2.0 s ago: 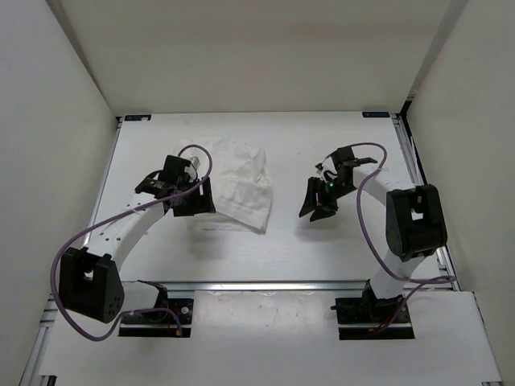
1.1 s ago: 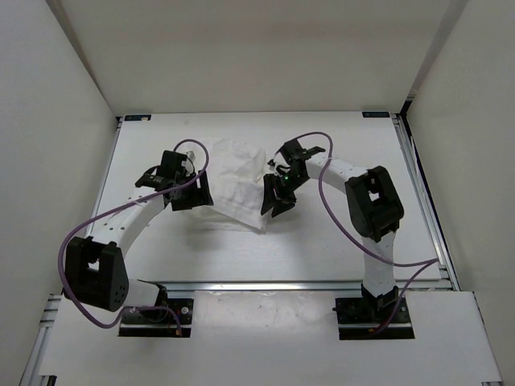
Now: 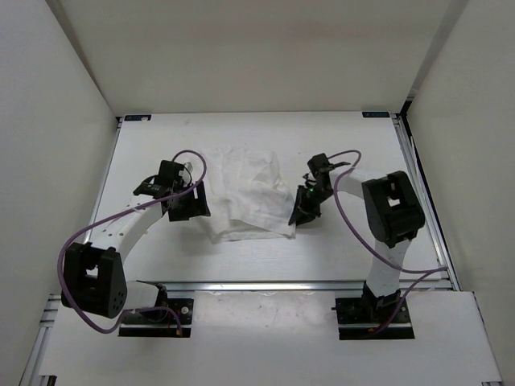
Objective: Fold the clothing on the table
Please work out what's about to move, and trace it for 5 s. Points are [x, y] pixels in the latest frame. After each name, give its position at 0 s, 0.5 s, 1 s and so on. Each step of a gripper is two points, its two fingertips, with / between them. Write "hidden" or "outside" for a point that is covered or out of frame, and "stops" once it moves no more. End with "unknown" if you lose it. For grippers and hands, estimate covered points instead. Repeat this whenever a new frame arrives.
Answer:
white pleated skirt: [245, 195] [251, 197] [248, 196] [247, 194] [246, 194] [251, 198] [257, 202] [251, 203] stops
robot's left gripper: [189, 217]/[209, 213] [194, 222]/[213, 218] [209, 224]/[210, 224] [206, 213]/[206, 213] [206, 221]/[206, 221] [206, 221]/[206, 221] [206, 221]/[206, 221] [203, 221]/[203, 221] [203, 222]/[203, 222] [202, 224]/[202, 224] [205, 229]/[205, 229]
robot's right gripper: [289, 224]/[292, 225] [289, 223]/[295, 224] [301, 222]/[307, 222] [290, 219]/[303, 220] [286, 227]/[290, 228] [288, 232]/[297, 233] [309, 244]/[318, 245] [312, 235]/[321, 236] [288, 241]/[297, 243] [290, 251]/[295, 252] [308, 241]/[308, 241]

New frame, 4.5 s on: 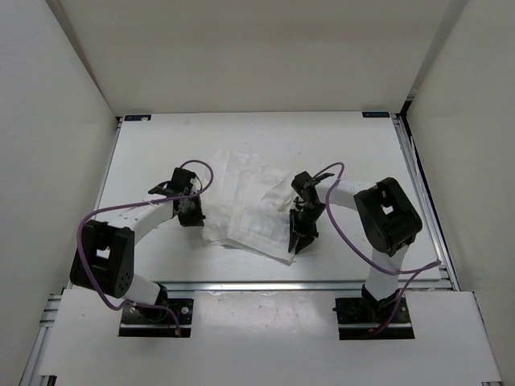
white pleated skirt: [249, 206] [251, 205] [254, 204] [254, 205] [254, 206] [254, 206] [254, 206] [264, 174] [272, 141] [256, 155] [275, 217]
robot's left gripper: [202, 224]/[202, 224] [205, 229]/[205, 229] [201, 231]/[212, 225] [205, 250]/[215, 243] [214, 241]/[214, 241] [216, 242]/[216, 242] [215, 242]/[215, 242] [216, 234]/[216, 234] [227, 102]/[227, 102] [210, 128]/[210, 128] [217, 175]/[217, 175]
robot's right gripper: [290, 251]/[295, 252] [308, 241]/[308, 241] [308, 239]/[309, 239] [310, 237]/[310, 237] [307, 243]/[308, 243] [304, 243]/[310, 245] [301, 252]/[307, 254] [311, 243]/[311, 243] [330, 106]/[330, 106] [323, 159]/[323, 159] [333, 161]/[333, 161]

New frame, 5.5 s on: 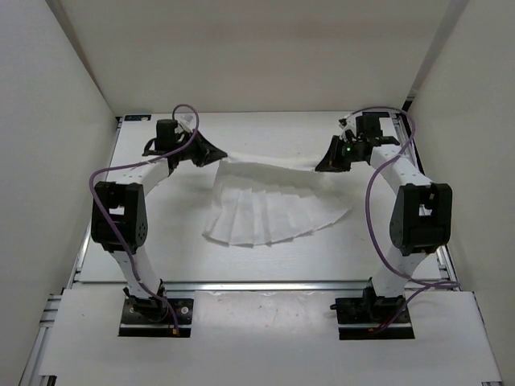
white pleated skirt: [274, 199] [282, 173] [266, 118] [275, 193] [272, 208] [267, 188] [264, 174] [268, 194] [269, 190] [274, 183] [274, 183]
robot's left gripper: [225, 155]/[225, 155] [226, 137]/[226, 137] [222, 91]/[222, 91] [228, 220]/[228, 220] [220, 235]/[220, 235] [218, 200]/[218, 200] [219, 185]/[219, 185] [217, 202]/[217, 202] [218, 180]/[220, 178] [205, 163]/[210, 153] [217, 177]/[221, 172]
robot's right gripper: [318, 169]/[318, 169] [327, 141]/[327, 141] [332, 107]/[332, 107] [331, 229]/[331, 229] [325, 238]/[325, 238] [320, 208]/[320, 208] [318, 192]/[318, 192] [323, 217]/[323, 217] [313, 176]/[314, 177] [315, 149]/[332, 156] [333, 180]/[353, 187]

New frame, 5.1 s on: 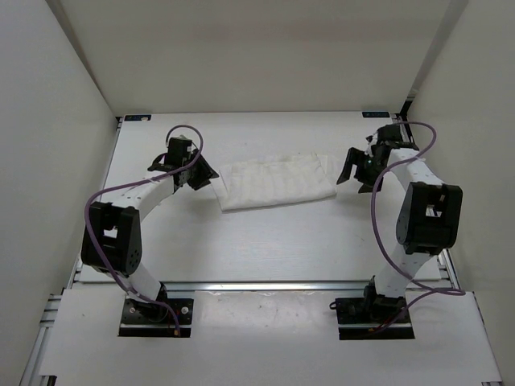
white pleated skirt: [274, 183] [273, 182] [272, 181] [275, 189] [278, 203] [285, 212] [290, 213] [284, 211] [271, 211] [262, 210] [259, 211]
robot's left gripper: [210, 181]/[217, 175] [202, 194]/[210, 187] [202, 196]/[210, 190] [201, 200]/[210, 194] [206, 201]/[216, 196] [225, 193]/[225, 193] [234, 201]/[234, 201] [244, 211]/[244, 211] [241, 212]/[241, 212] [234, 213]/[234, 213] [232, 213]/[232, 213]
robot's right gripper: [338, 182]/[358, 190] [331, 175]/[345, 184] [318, 169]/[322, 171] [322, 190]/[322, 190] [331, 220]/[331, 220] [338, 225]/[338, 225] [345, 216]/[345, 216] [300, 193]/[300, 193] [260, 203]/[260, 203] [243, 201]/[243, 201] [234, 205]/[236, 206]

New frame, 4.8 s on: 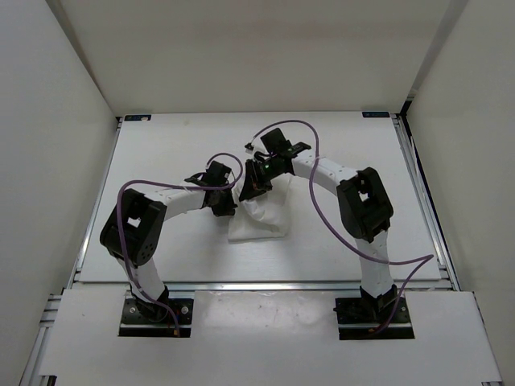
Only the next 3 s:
robot's left gripper: [234, 213]/[234, 213] [214, 209]/[214, 209] [224, 193]/[224, 193] [236, 228]/[236, 228] [235, 228]/[235, 228] [214, 202]/[217, 201] [191, 214]/[207, 207]
robot's right gripper: [240, 200]/[240, 200] [231, 205]/[238, 208] [264, 188]/[264, 188] [281, 198]/[281, 198] [264, 203]/[264, 203] [279, 178]/[279, 178] [323, 191]/[329, 197]

